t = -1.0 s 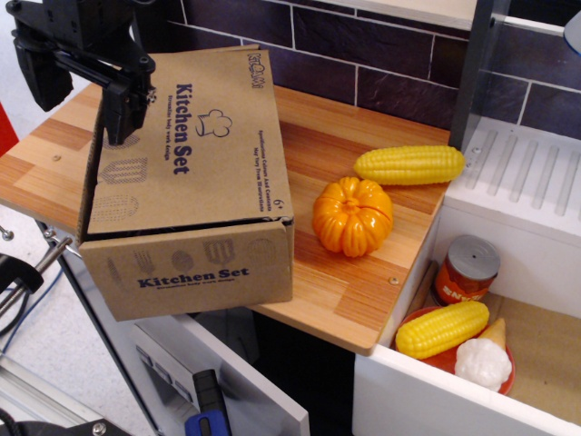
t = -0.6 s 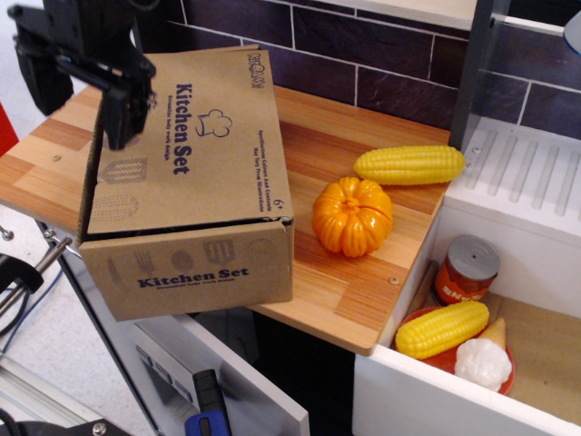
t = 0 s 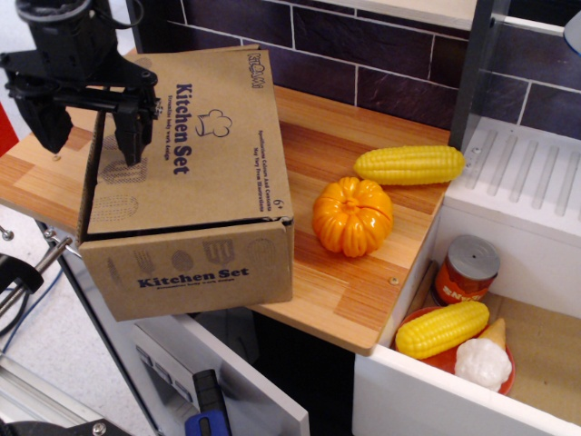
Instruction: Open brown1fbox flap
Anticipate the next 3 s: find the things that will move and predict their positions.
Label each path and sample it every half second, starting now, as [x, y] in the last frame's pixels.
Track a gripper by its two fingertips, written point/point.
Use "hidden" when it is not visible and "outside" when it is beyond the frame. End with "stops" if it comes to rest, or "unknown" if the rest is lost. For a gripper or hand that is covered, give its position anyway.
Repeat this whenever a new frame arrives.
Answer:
brown cardboard box: [189, 182] [189, 182] [189, 182] [202, 179] [211, 167] [212, 163] [214, 167]
black robot gripper: [54, 153]/[133, 165] [78, 170]/[153, 168] [84, 174]/[157, 161] [103, 154]/[182, 145] [124, 89]/[212, 86] [197, 28]/[287, 33] [311, 60]/[413, 27]

